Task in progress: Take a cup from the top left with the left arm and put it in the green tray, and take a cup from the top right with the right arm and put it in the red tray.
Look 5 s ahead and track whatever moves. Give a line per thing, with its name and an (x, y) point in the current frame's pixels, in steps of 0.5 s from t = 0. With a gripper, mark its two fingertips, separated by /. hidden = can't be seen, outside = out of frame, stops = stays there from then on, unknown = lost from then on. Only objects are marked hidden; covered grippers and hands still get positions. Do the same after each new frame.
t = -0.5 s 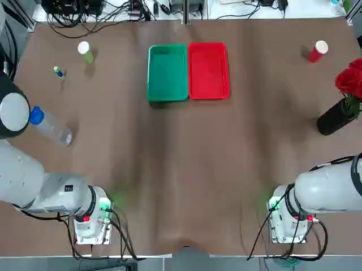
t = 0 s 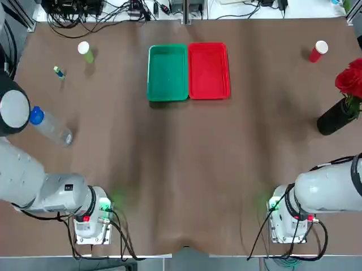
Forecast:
green cup: (86, 53) (86, 53) (86, 53) (86, 53) (86, 53) (86, 53) (93, 50) (124, 46) (159, 61) (165, 68) (165, 68)
red cup: (318, 51) (318, 51) (318, 51) (318, 51) (318, 51) (318, 53) (317, 53) (315, 54) (292, 45) (250, 42) (222, 54)
left gripper: outside outside (90, 38)/(75, 43) (93, 49)/(77, 51) (91, 51)/(79, 52) (90, 49)/(78, 50) (97, 45)/(86, 45) (130, 38)/(118, 37) (165, 54)/(153, 53) (170, 64)/(159, 63) (169, 52)/(155, 53)
right gripper: outside outside (307, 21)/(324, 25) (310, 35)/(326, 35) (310, 42)/(325, 43) (310, 47)/(324, 46) (312, 48)/(324, 46) (311, 48)/(324, 47) (289, 36)/(301, 36) (246, 33)/(258, 33) (219, 46)/(230, 45)

